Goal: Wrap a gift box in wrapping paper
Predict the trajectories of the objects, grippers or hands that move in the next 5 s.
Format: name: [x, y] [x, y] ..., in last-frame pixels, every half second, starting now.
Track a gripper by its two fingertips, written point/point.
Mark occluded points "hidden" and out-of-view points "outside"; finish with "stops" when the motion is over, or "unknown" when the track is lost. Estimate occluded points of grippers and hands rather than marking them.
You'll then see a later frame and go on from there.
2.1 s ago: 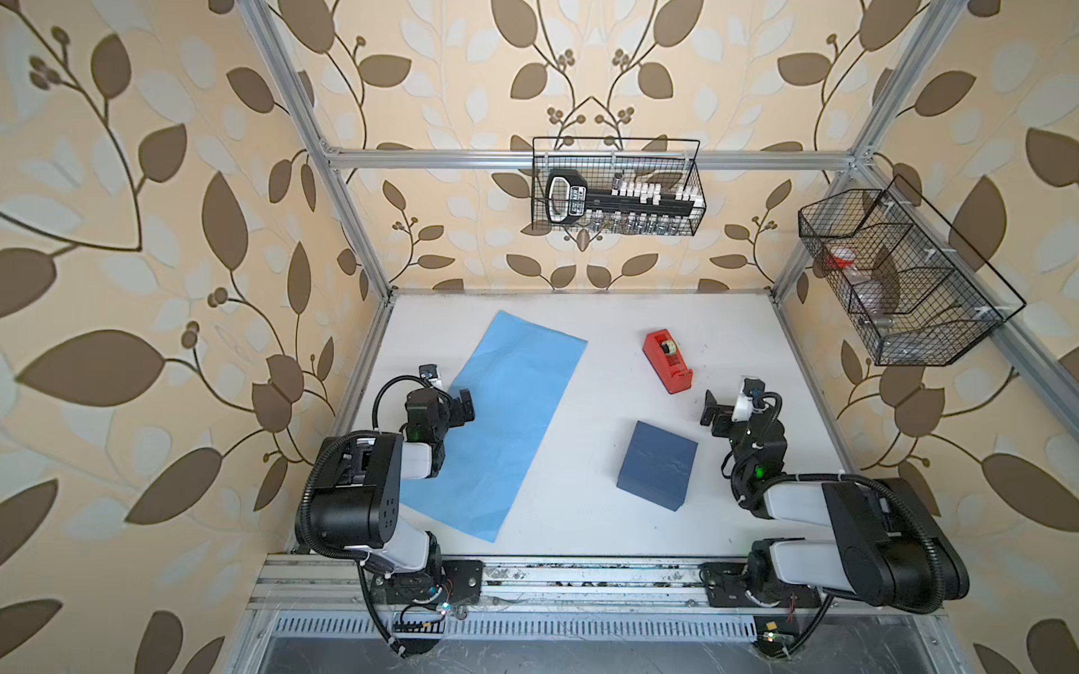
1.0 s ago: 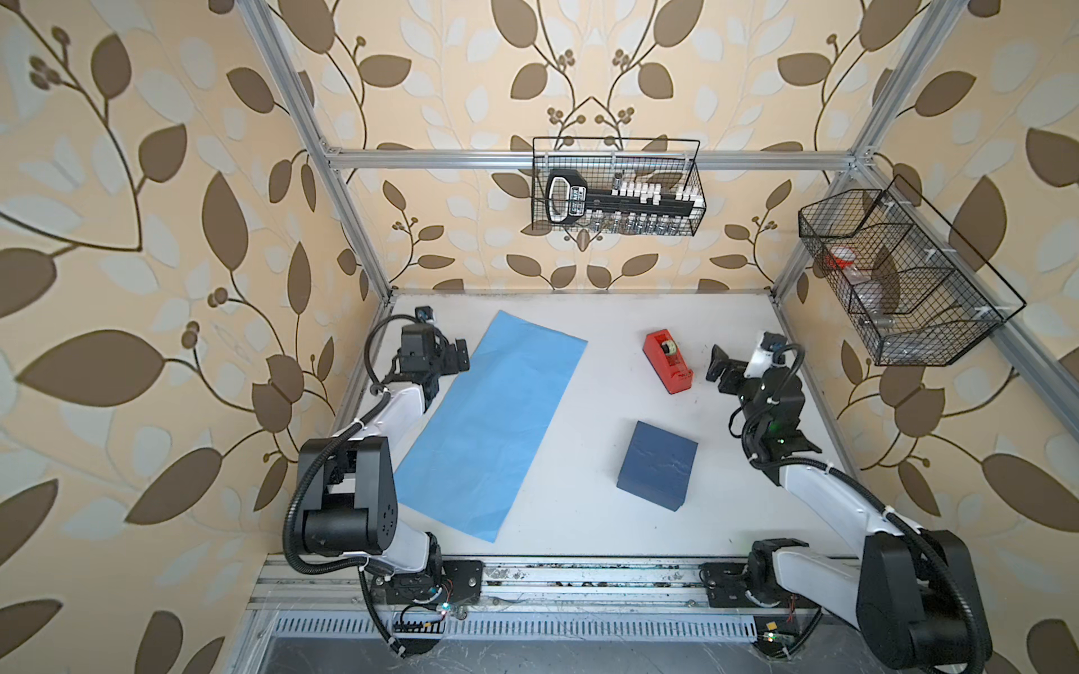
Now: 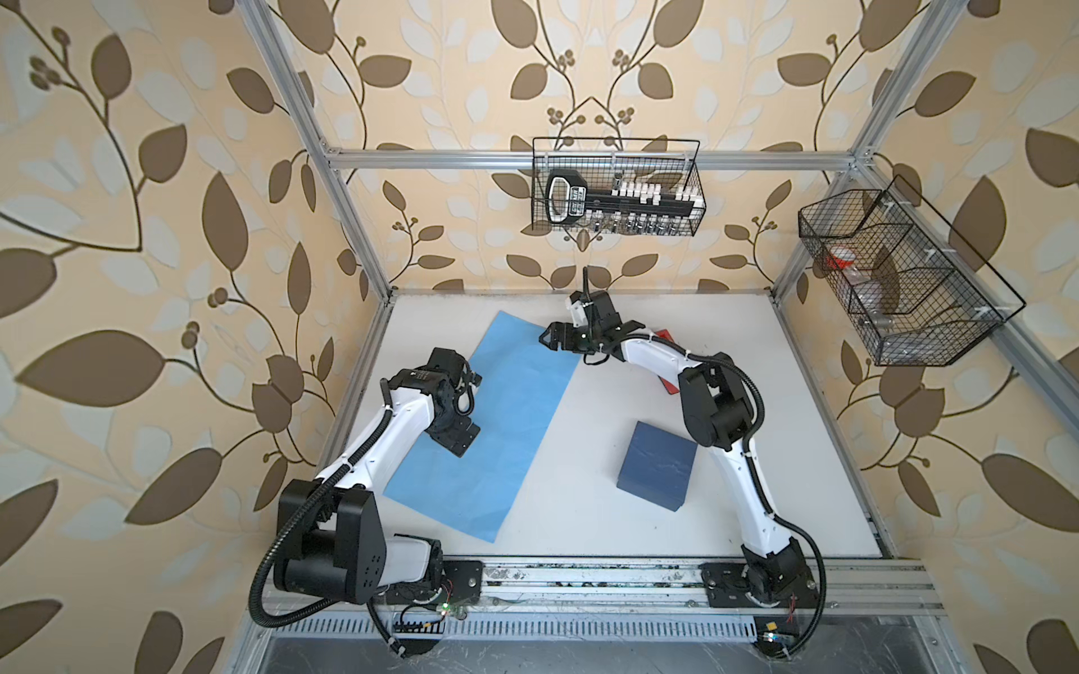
light blue wrapping paper: [489, 423] [491, 416] [494, 402] [497, 389] [497, 389] [510, 394] [521, 398] stops
robot's left gripper: [425, 421]/[461, 444] [402, 457]/[430, 491] [374, 420]/[402, 451] [376, 371]/[403, 399] [403, 369]/[438, 392] [406, 387]/[449, 393] [416, 413]/[453, 399] [429, 411]/[462, 396] [487, 373]/[522, 369] [584, 410]/[615, 415] [613, 443]/[643, 452]
robot's right gripper: [541, 337]/[567, 341] [543, 348]/[568, 353] [567, 370]/[593, 374] [585, 396]/[611, 398] [567, 357]/[590, 360] [591, 385]/[616, 386] [604, 406]/[631, 408] [655, 391]/[684, 397] [676, 444]/[706, 453] [671, 468]/[695, 479] [666, 469]/[688, 480]

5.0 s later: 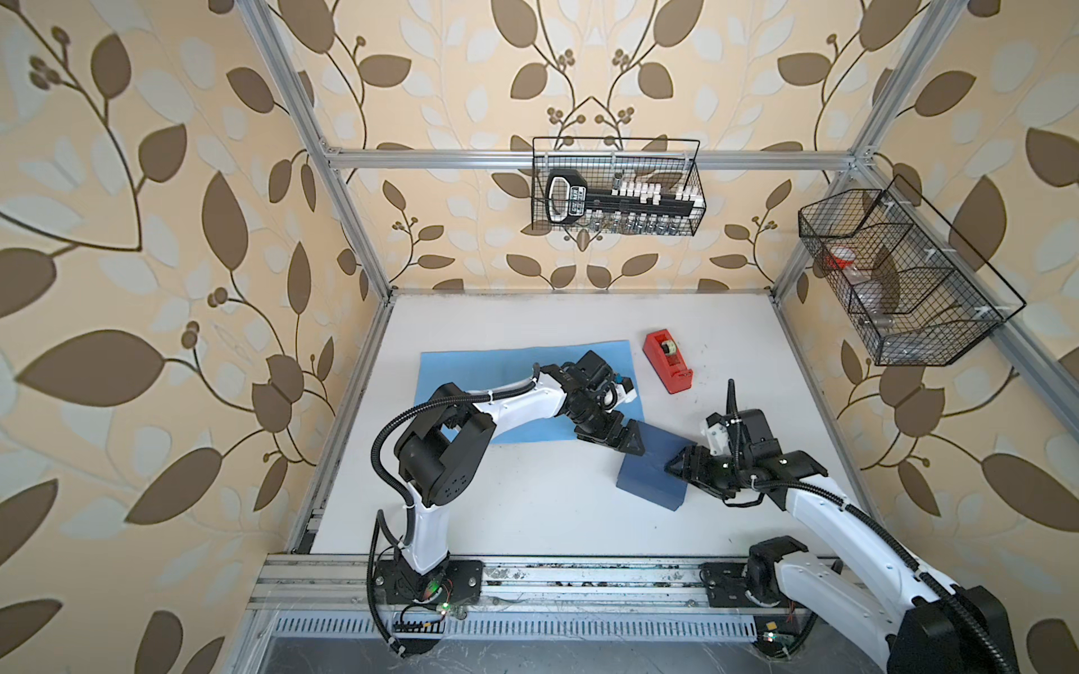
dark blue gift box: [658, 465] [656, 465] [629, 442] [602, 419] [574, 399] [543, 388] [529, 387] [529, 393] [529, 393] [533, 397] [540, 403]
robot's left gripper: [612, 443]/[642, 451] [630, 447]/[655, 455] [639, 420]/[663, 427] [601, 394]/[623, 395] [542, 389]/[562, 383] [505, 379]/[524, 369] [503, 386]/[523, 375] [495, 380]/[525, 366] [473, 391]/[474, 391] [476, 421]/[477, 420] [491, 439]/[492, 439]
robot's right gripper: [667, 469]/[689, 480] [666, 467]/[685, 477] [667, 451]/[686, 461] [635, 418]/[653, 424] [579, 396]/[597, 399] [543, 380]/[560, 382] [538, 381]/[555, 383] [553, 376]/[572, 380] [585, 410]/[588, 411] [601, 434]/[604, 434] [628, 463]/[630, 463]

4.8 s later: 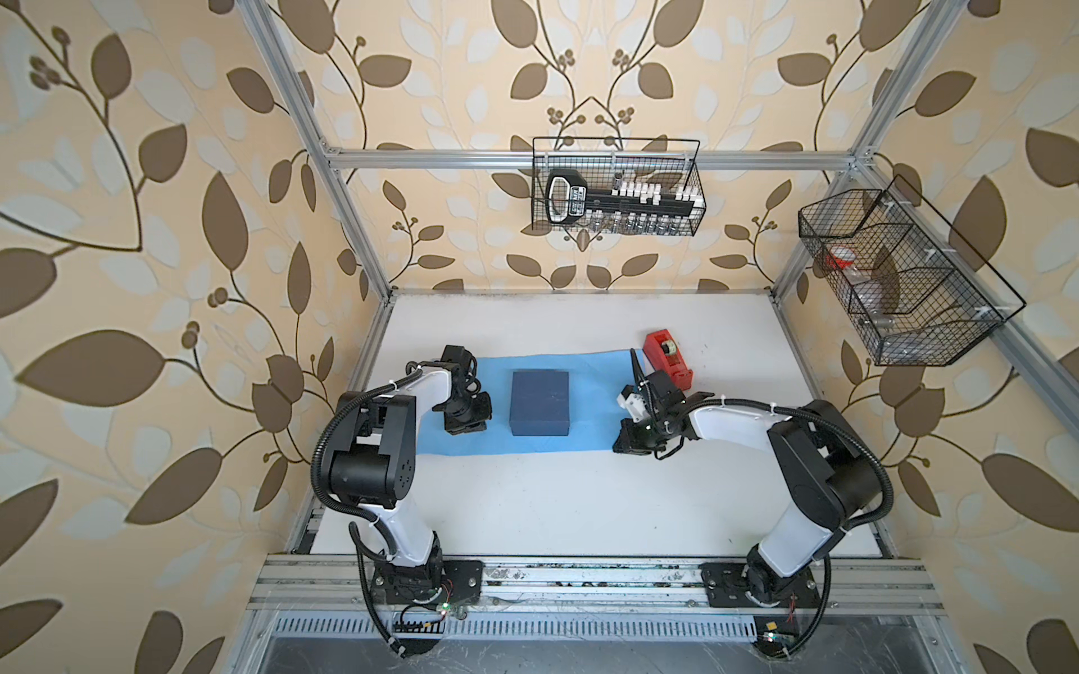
robot's left gripper: [484, 428]/[485, 428] [482, 428]/[498, 425] [500, 401]/[528, 389] [513, 415]/[536, 399] [510, 399]/[532, 384] [500, 395]/[523, 383] [497, 398]/[520, 386] [496, 399]/[521, 386] [474, 393]/[506, 375] [482, 395]/[512, 377] [493, 396]/[522, 378]
robot's right gripper: [615, 449]/[617, 450] [623, 448]/[632, 448] [566, 402]/[583, 404] [556, 406]/[572, 409] [549, 388]/[562, 391] [541, 392]/[554, 394] [537, 388]/[550, 391] [537, 389]/[552, 391] [574, 391]/[584, 393] [593, 425]/[597, 426] [621, 421]/[633, 425]

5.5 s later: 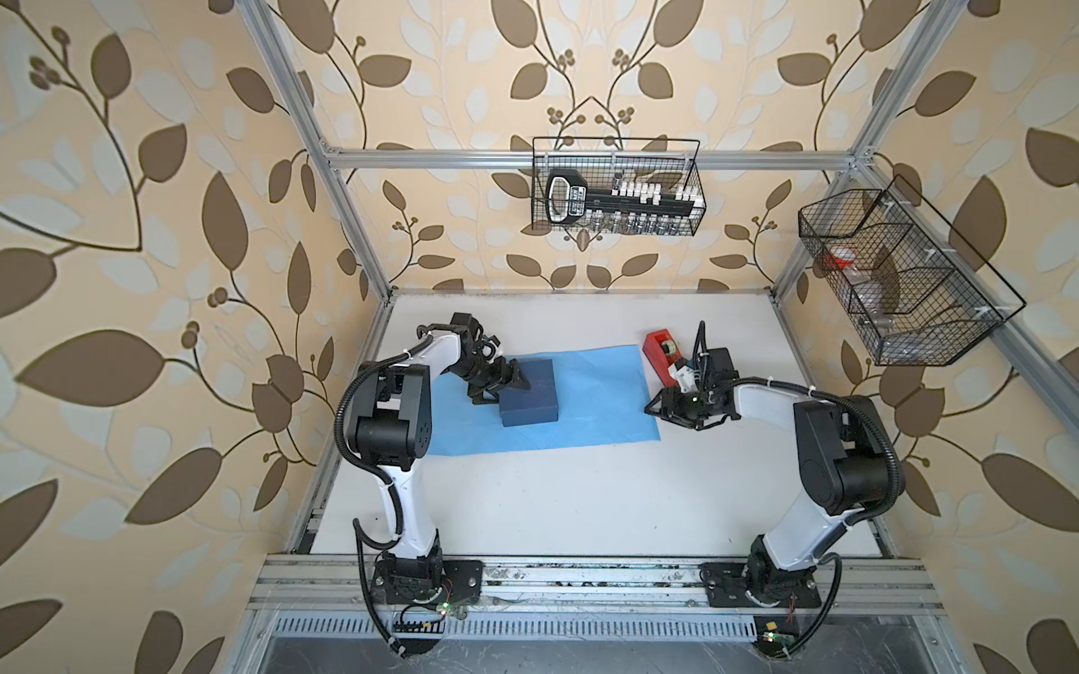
light blue wrapping paper: [538, 401] [538, 403] [538, 404] [539, 405] [540, 406] [541, 406] [538, 406] [523, 406] [518, 408] [510, 408] [504, 408]
robot's left gripper: [502, 400]/[528, 387] [505, 401]/[530, 391] [511, 405]/[536, 395] [514, 407]/[539, 398] [514, 407]/[539, 398] [514, 408]/[539, 398] [515, 408]/[541, 399] [516, 402]/[540, 394] [516, 400]/[543, 391] [523, 368]/[545, 358] [529, 368]/[537, 362]
robot's right gripper: [646, 411]/[661, 417] [615, 424]/[629, 428] [607, 401]/[618, 406] [606, 396]/[617, 401] [595, 408]/[606, 414] [606, 400]/[617, 405] [611, 404]/[614, 406] [592, 414]/[592, 414] [570, 414]/[570, 414] [544, 423]/[545, 423] [541, 426]/[541, 426]

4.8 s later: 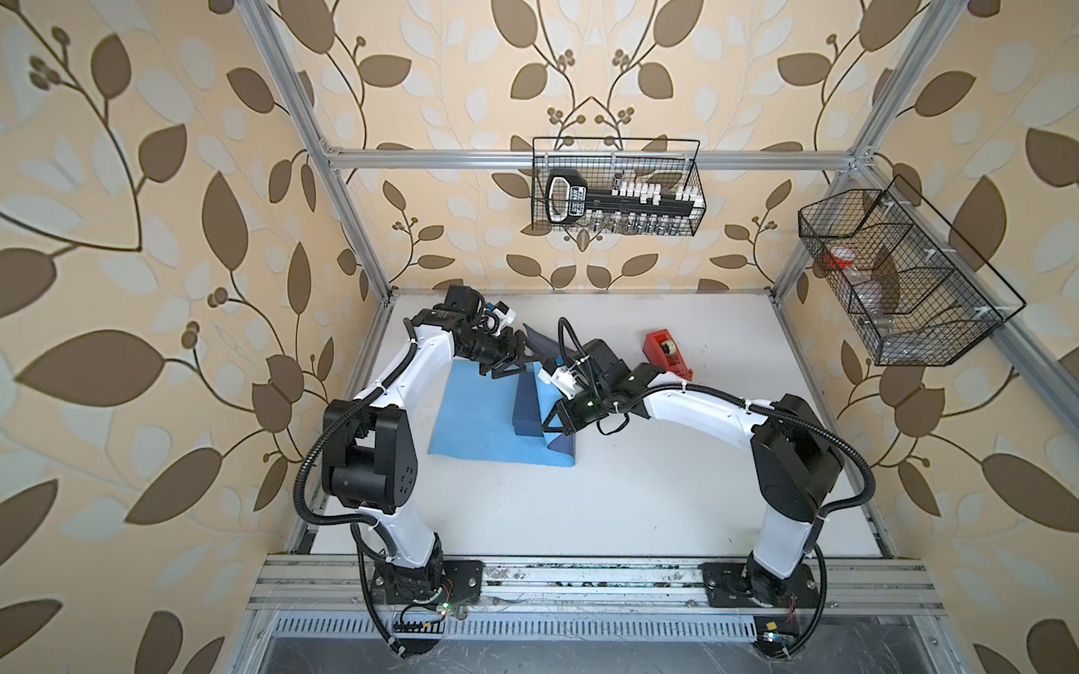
robot's left gripper: [526, 367]/[541, 356] [529, 364]/[530, 364] [520, 376]/[520, 376] [508, 381]/[527, 374] [498, 391]/[522, 379] [521, 402]/[526, 398] stops
robot's right gripper: [543, 428]/[544, 428] [537, 426]/[543, 423] [563, 395]/[578, 396] [562, 404]/[579, 406] [560, 406]/[577, 407] [568, 403]/[585, 404] [579, 398]/[596, 399] [573, 407]/[589, 409] stops

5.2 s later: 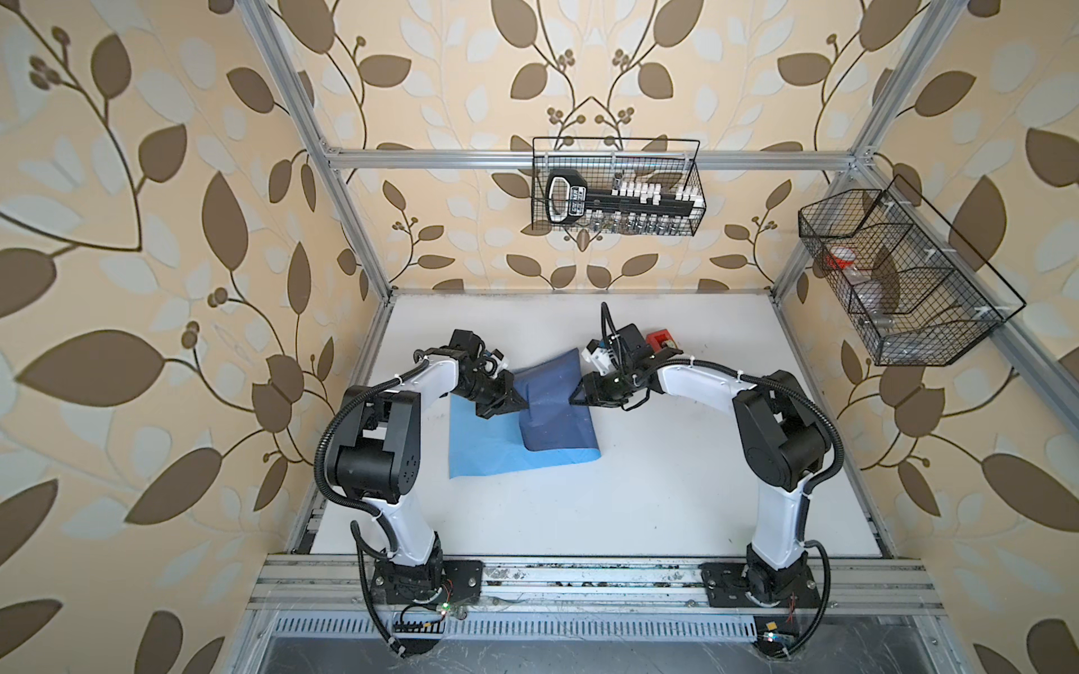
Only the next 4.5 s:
robot's left gripper: [525, 406]/[525, 405] [527, 407]/[527, 407] [531, 406]/[532, 405] [534, 404]/[535, 404] [529, 407]/[535, 404] [516, 407]/[537, 398] [530, 448]/[534, 445] [533, 452]/[533, 451] [523, 458]/[537, 450] [460, 435]/[484, 416]

